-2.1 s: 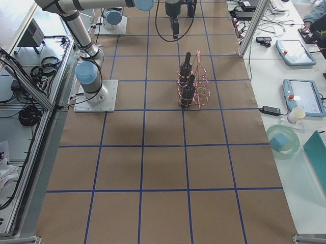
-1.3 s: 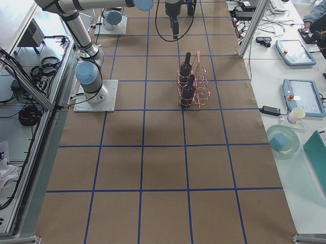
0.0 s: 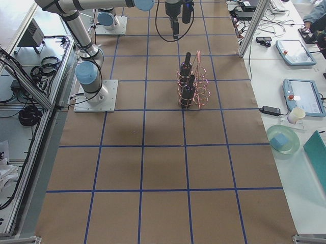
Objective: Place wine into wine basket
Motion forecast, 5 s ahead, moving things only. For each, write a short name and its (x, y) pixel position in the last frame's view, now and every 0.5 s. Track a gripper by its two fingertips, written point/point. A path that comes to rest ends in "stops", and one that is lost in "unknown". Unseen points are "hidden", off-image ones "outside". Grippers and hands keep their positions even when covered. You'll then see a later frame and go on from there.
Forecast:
dark wine bottle: (186, 11) (175, 25) (167, 35) (164, 37) (161, 40) stops
robot's left gripper: outside/(186, 1) (175, 14)/(175, 16) (170, 22)/(169, 25) (167, 26)/(167, 28) (167, 26)/(166, 29) (170, 17)/(169, 24) (181, 2)/(181, 9) outside outside stops
robot's right gripper: (173, 29)/(175, 40) (173, 29)/(175, 40) (173, 29)/(175, 40) (173, 29)/(175, 40) (173, 29)/(175, 40) (173, 29)/(175, 40) (171, 26)/(173, 36) (165, 16)/(164, 26) (164, 12)/(161, 21) (166, 18)/(162, 25) (164, 21)/(161, 29)

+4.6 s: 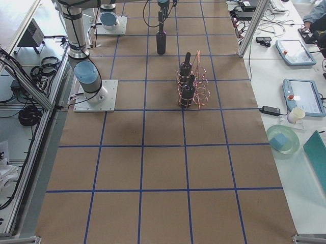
dark wine bottle: (161, 41) (161, 41) (161, 41) (161, 41) (161, 40) (161, 40) (162, 40) (165, 41) (169, 43) (177, 54) (185, 65)
robot's right gripper: (166, 19)/(162, 26) (163, 23)/(160, 30) (162, 24)/(160, 31) (162, 25)/(160, 31) (161, 26)/(160, 32) (161, 28)/(160, 31) (161, 25)/(161, 28) (166, 22)/(165, 25) (168, 27)/(168, 30) (174, 42)/(175, 46) (184, 49)/(184, 53)

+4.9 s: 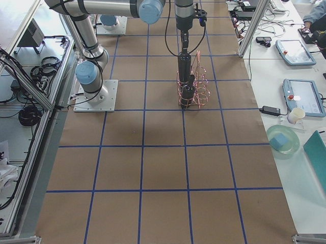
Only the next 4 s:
dark wine bottle: (184, 65) (187, 67) (188, 70) (188, 72) (187, 75) (186, 79) stops
robot's right gripper: (182, 49)/(183, 53) (188, 52)/(189, 56) (189, 54)/(189, 58) (188, 56)/(189, 60) (188, 59)/(189, 63) (188, 64)/(188, 68) (186, 67)/(187, 71) (187, 64)/(189, 72) (179, 47)/(181, 58)

